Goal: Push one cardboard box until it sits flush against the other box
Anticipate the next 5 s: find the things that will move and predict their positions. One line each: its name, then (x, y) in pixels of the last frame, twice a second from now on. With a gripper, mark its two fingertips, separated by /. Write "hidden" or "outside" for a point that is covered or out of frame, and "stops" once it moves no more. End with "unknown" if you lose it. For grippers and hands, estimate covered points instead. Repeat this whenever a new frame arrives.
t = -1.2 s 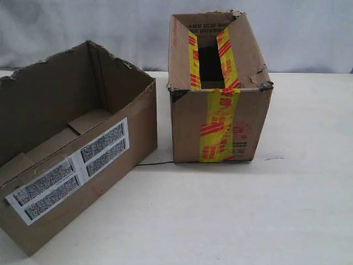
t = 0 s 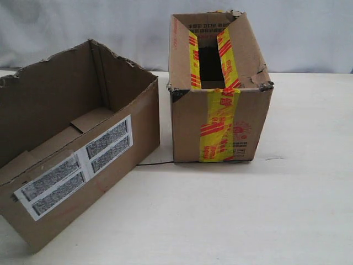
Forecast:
open cardboard box with torn edges: (72, 139) (83, 129) (90, 122) (103, 110) (114, 92) (117, 85) stops
robot's left gripper: outside (17, 169)/(17, 169) (34, 160)/(34, 160) (76, 158)/(76, 158) (116, 133)/(116, 133) (137, 130)/(137, 130) (148, 113)/(148, 113) (44, 128)/(44, 128) outside outside outside

